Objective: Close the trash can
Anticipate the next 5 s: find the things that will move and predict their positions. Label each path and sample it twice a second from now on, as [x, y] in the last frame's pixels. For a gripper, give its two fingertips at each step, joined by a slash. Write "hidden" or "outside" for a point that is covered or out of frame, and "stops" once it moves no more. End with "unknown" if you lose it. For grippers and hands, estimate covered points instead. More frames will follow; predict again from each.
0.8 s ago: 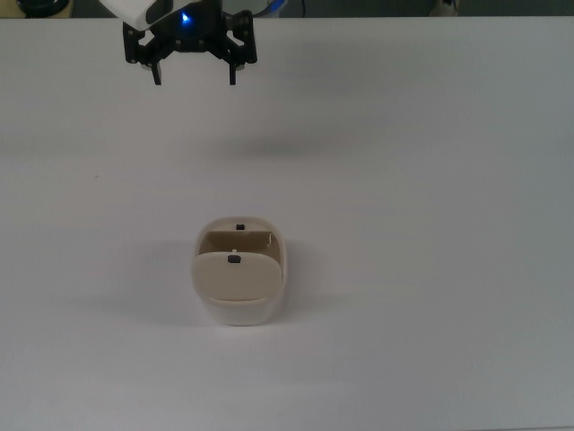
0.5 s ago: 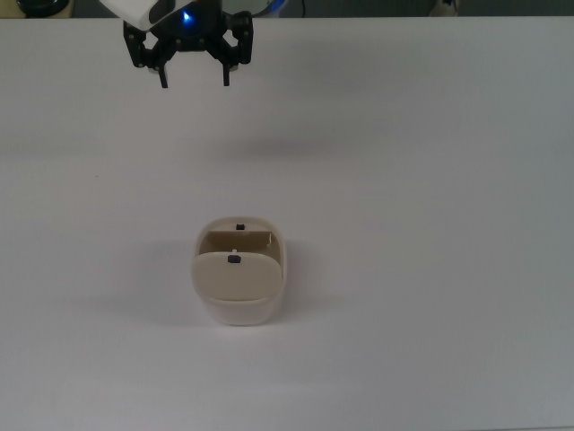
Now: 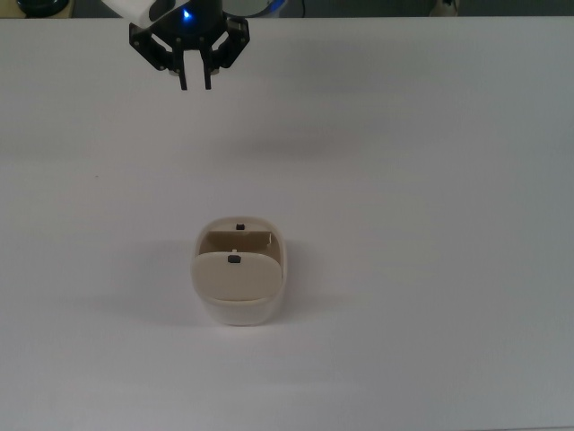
beige trash can lid: [237, 277] [237, 277] [237, 277] [237, 275] [237, 268] [238, 260] stops
gripper: [187, 85]/[208, 85] [192, 110]/[199, 110] [194, 211]/[197, 211] [214, 275]/[214, 275] [222, 258]/[223, 258] [237, 239]/[237, 239] [247, 239]/[248, 239] [229, 206]/[230, 206] [222, 109]/[223, 109] [197, 96]/[225, 96] [178, 91]/[241, 91]

